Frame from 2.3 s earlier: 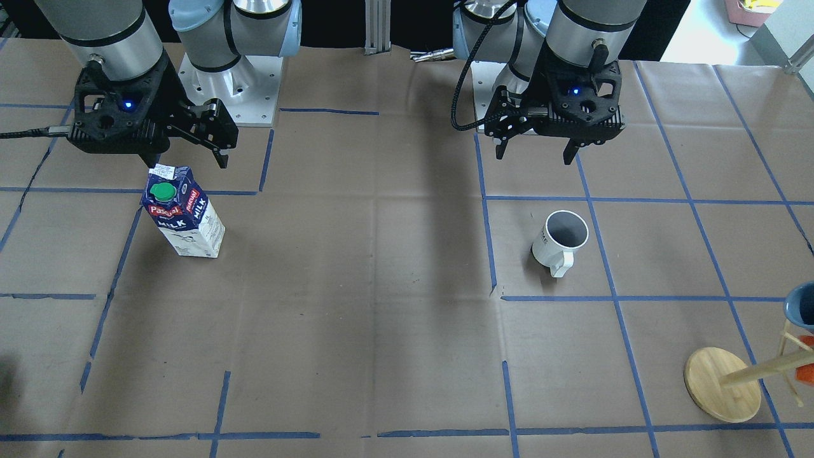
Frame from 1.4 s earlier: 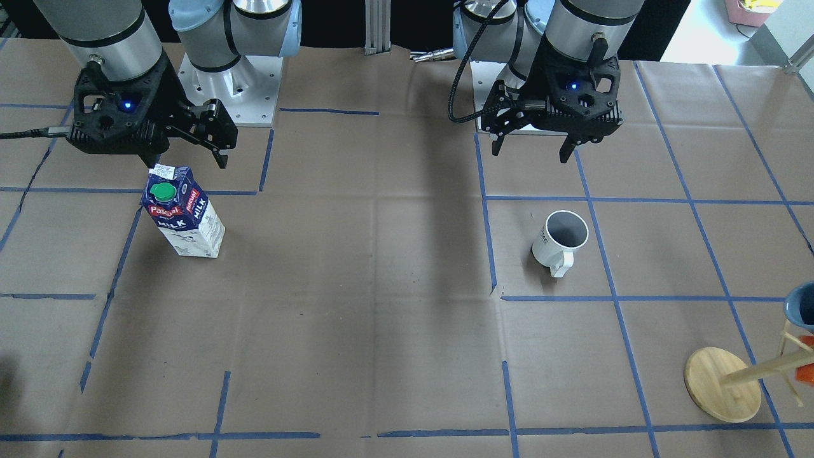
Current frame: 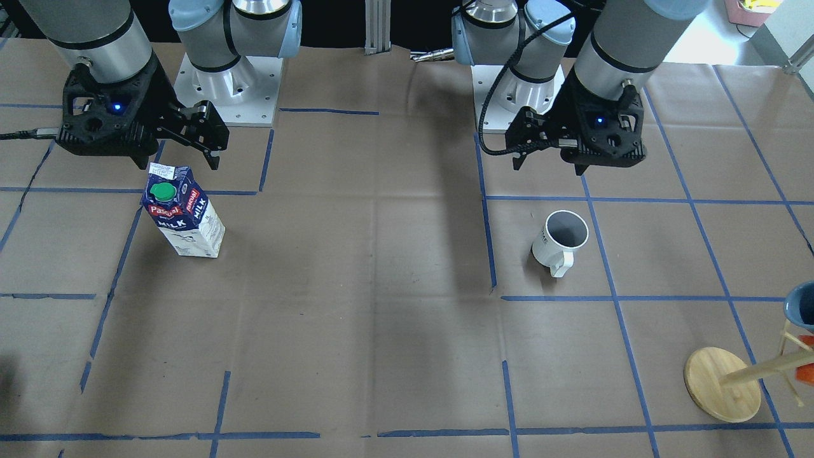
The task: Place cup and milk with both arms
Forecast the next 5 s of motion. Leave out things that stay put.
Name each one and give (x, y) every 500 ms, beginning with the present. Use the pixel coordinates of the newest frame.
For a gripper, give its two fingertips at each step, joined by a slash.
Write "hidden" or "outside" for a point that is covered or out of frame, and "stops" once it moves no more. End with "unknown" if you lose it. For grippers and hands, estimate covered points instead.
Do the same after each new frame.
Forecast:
white mug: (561, 242) (561, 242) (561, 242) (561, 242) (561, 241) (560, 241) (564, 244) (535, 264) (488, 302) (440, 339) (419, 352)
robot's left gripper: (574, 171)/(517, 166) (604, 208)/(555, 203) (605, 229)/(561, 226) (600, 238)/(557, 236) (600, 238)/(559, 237) (590, 233)/(570, 233) (587, 236)/(585, 236) (557, 259)/(555, 259) (493, 315)/(491, 315) (461, 338)/(459, 338) (435, 353)/(433, 353)

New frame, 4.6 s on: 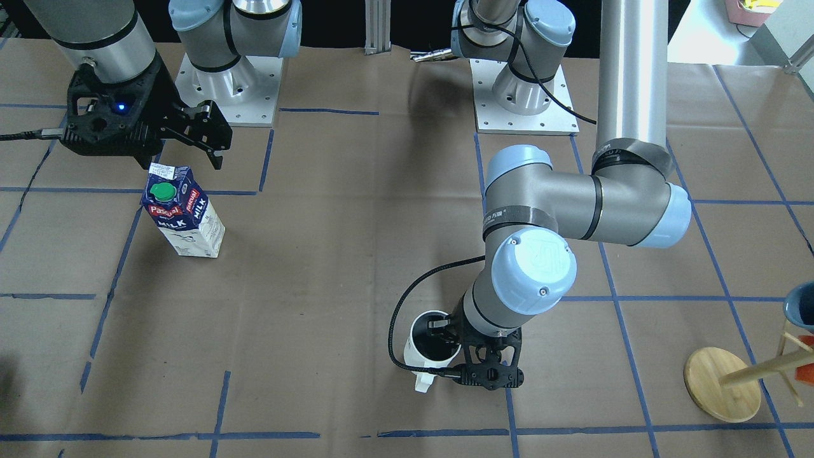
white mug: (430, 347) (417, 353) (403, 358) stops
robot's left gripper: (456, 340)/(454, 340) (430, 355)/(428, 355) (423, 355)/(421, 355) (436, 350)/(412, 346) (496, 283)/(438, 274) (554, 171)/(495, 163) (565, 134)/(508, 128) (576, 131)/(519, 126) stops
robot's right gripper: (217, 165)/(152, 164) (217, 165)/(152, 164) (217, 165)/(152, 164) (217, 165)/(152, 164) (215, 164)/(150, 164) (178, 153)/(116, 153) (173, 158)/(115, 156) (177, 175)/(121, 173) (191, 189)/(139, 188) (197, 193)/(147, 192) (193, 198)/(149, 196)

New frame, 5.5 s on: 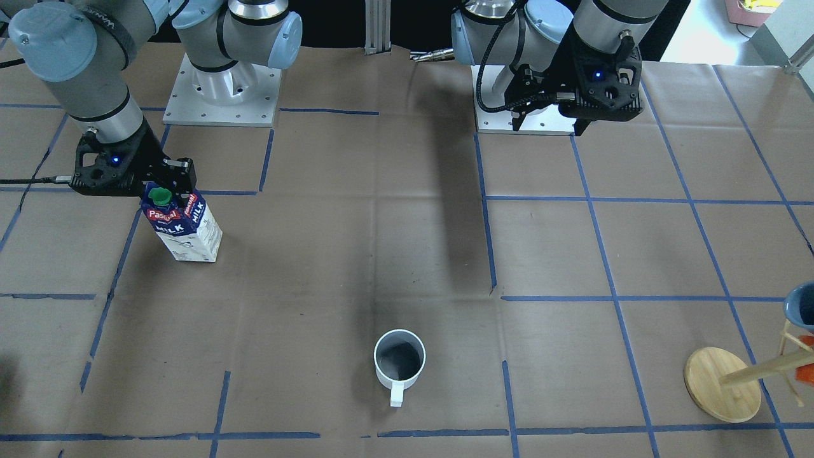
blue and white milk carton with green cap: (182, 220) (163, 217) (165, 226) (227, 269) (284, 306) (328, 325) (337, 334) (345, 343) stops
robot's right gripper: (185, 203)/(152, 202) (172, 204)/(142, 203) (143, 201)/(109, 199) (191, 251)/(154, 253) (297, 293)/(262, 294) (340, 319)/(307, 317) (355, 336)/(322, 333) (357, 344)/(324, 341) (369, 346)/(310, 341) (336, 282)/(274, 281) (270, 211)/(206, 208)

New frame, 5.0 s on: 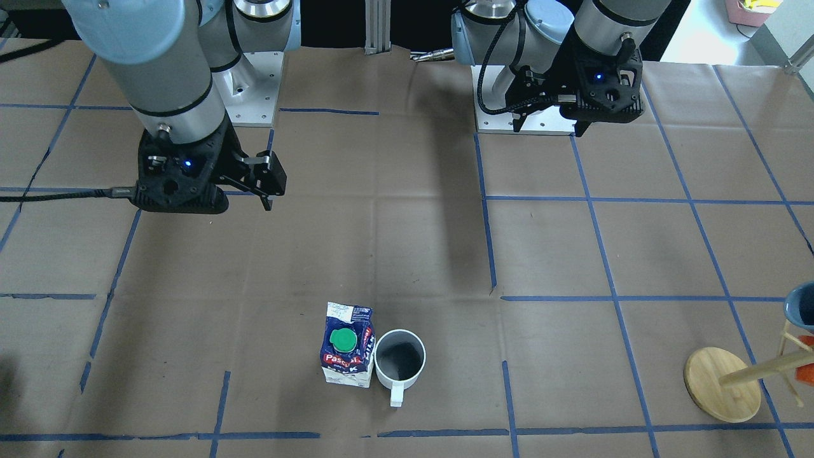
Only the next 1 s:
robot's right gripper: (267, 207)/(202, 204) (240, 171)/(178, 168) (237, 168)/(174, 164)

